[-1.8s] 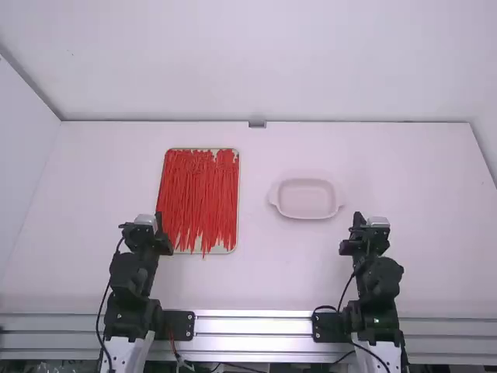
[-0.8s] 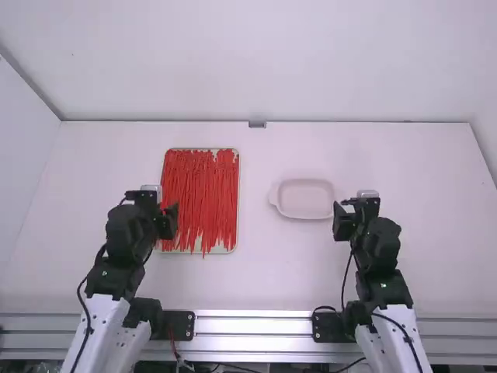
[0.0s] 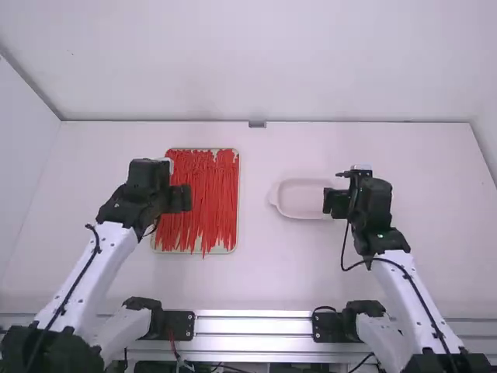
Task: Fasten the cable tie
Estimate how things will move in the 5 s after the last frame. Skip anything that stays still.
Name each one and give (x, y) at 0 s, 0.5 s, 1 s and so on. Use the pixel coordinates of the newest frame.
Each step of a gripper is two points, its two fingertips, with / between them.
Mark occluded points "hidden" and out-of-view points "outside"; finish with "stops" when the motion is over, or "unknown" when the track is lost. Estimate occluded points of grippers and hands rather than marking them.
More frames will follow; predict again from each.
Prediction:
robot's left gripper: (160, 195)/(191, 193) (159, 193)/(192, 190) (157, 190)/(189, 185) (163, 174)/(195, 169) (171, 171)/(201, 167) (176, 168)/(204, 164) (175, 165)/(200, 161) (177, 165)/(189, 162) (180, 168)/(190, 166) (182, 172)/(191, 171) (185, 171)/(188, 170)
robot's right gripper: (325, 189)/(356, 189) (313, 186)/(346, 183) (307, 185)/(339, 180) (307, 185)/(339, 181) (307, 187)/(339, 182) (307, 187)/(339, 182) (306, 187)/(337, 182) stops

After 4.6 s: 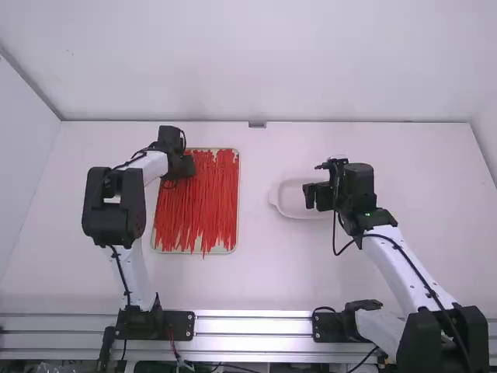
red cable tie: (185, 197) (185, 197) (185, 197) (185, 194) (181, 181) (174, 184) (175, 211) (183, 210) (200, 196) (236, 199) (240, 198)
robot's left gripper: (183, 171)/(190, 170) (186, 170)/(187, 170) (186, 170)/(187, 170) (185, 164)/(186, 164) (177, 139)/(178, 139) (156, 123)/(157, 123) (157, 163)/(158, 163) (167, 173)/(168, 172) (187, 151)/(188, 151) (226, 150)/(227, 150) (231, 149)/(231, 149)
robot's right gripper: (304, 187)/(334, 182) (304, 187)/(334, 182) (304, 187)/(334, 182) (303, 187)/(334, 182) (303, 187)/(334, 182) (303, 187)/(333, 182) (296, 188)/(325, 181) (275, 196)/(298, 182) (242, 199)/(261, 176) (239, 179)/(262, 162) (228, 178)/(247, 163)

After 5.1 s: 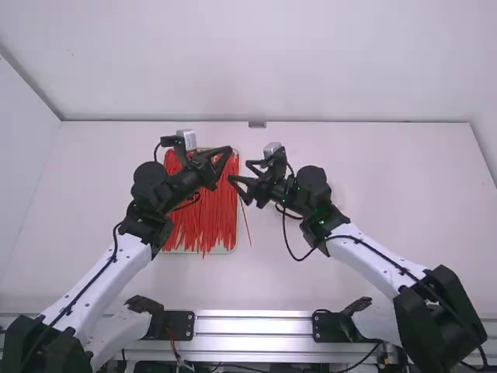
red cable tie: (241, 198) (250, 183) (249, 194) (281, 176) (275, 172) (269, 168) (263, 164) (260, 164) (257, 164) (256, 164) (256, 160)
robot's left gripper: (230, 149)/(231, 149) (230, 147)/(231, 147) (227, 146)/(234, 148) (207, 134)/(222, 151) (221, 131)/(226, 163) (249, 118)/(246, 150) (258, 115)/(256, 143) (257, 125)/(257, 130) (257, 123)/(256, 135) (262, 131)/(261, 134) (261, 131)/(261, 131)
robot's right gripper: (230, 176)/(246, 164) (237, 170)/(239, 169) (241, 168)/(241, 168) (272, 154)/(272, 154) (267, 156)/(267, 156) (260, 151)/(260, 151) (258, 147)/(258, 147) (250, 151)/(250, 151) (251, 148)/(251, 148) (251, 148)/(251, 148) (249, 157)/(253, 146)

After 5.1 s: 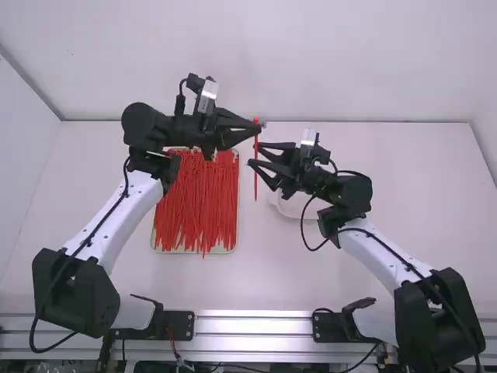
red cable tie: (256, 159) (248, 148) (248, 146) (248, 146) (265, 139) (286, 131) (308, 123) (311, 123) (311, 124) (297, 125) (283, 127)
robot's left gripper: (260, 128)/(260, 128) (249, 111)/(249, 111) (249, 107)/(249, 107) (249, 105)/(249, 105) (245, 93)/(244, 113) (234, 97)/(235, 118) (226, 101)/(236, 113) (208, 106)/(229, 106) (212, 95)/(240, 97) (216, 99)/(244, 100) (247, 106)/(273, 113)
robot's right gripper: (251, 160)/(255, 146) (246, 170)/(253, 152) (240, 181)/(245, 161) (241, 178)/(243, 173) (247, 172)/(247, 172) (269, 161)/(269, 161) (294, 150)/(294, 150) (309, 150)/(309, 150) (301, 154)/(301, 154) (296, 145)/(296, 145) (292, 153)/(292, 153)

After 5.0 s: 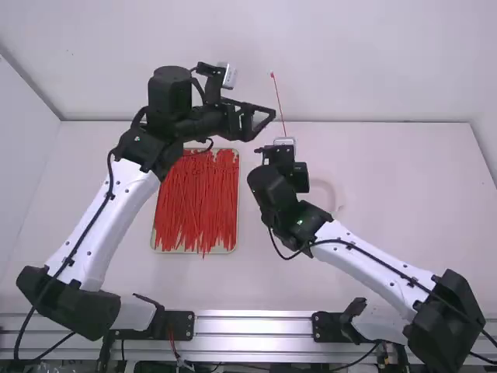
red cable tie: (283, 127) (293, 129) (290, 128) (287, 127) (285, 124) (282, 122) (280, 121) (278, 123) (268, 127) (255, 131) (241, 135)
robot's left gripper: (247, 106)/(273, 113) (257, 100)/(277, 106) (269, 90)/(280, 93) (270, 83)/(277, 85) (271, 81)/(274, 82) (273, 77)/(274, 78) (273, 80)/(275, 80) (274, 80)/(274, 80) (246, 74)/(246, 74) (226, 77)/(226, 77) (237, 96)/(237, 96)
robot's right gripper: (292, 153)/(292, 153) (304, 157)/(304, 157) (300, 157)/(300, 157) (299, 156)/(299, 156) (296, 155)/(296, 155) (294, 153)/(294, 153) (293, 151)/(293, 151) (282, 150)/(298, 150) (253, 154)/(290, 147) (241, 175)/(277, 151) (254, 179)/(280, 145)

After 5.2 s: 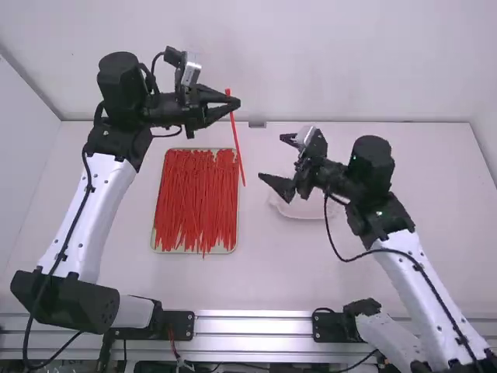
red cable tie: (236, 137) (237, 137) (238, 137) (243, 137) (248, 137) (249, 135) (248, 132) (247, 130) (247, 131) (245, 134) (236, 134)
robot's left gripper: (239, 102)/(239, 102) (241, 108)/(241, 108) (243, 105)/(243, 105) (248, 107)/(248, 107) (245, 93)/(245, 113) (245, 89)/(245, 103) (248, 86)/(248, 98) (251, 89)/(251, 95) (250, 90)/(250, 90) (247, 91)/(247, 91) (237, 83)/(237, 83)
robot's right gripper: (260, 175)/(280, 140) (270, 170)/(272, 134) (245, 174)/(244, 145) (237, 161)/(237, 161) (241, 156)/(241, 156) (242, 150)/(242, 150) (239, 147)/(239, 147) (237, 148)/(237, 148) (236, 148)/(236, 148) (243, 159)/(247, 126) (257, 154)/(263, 122)

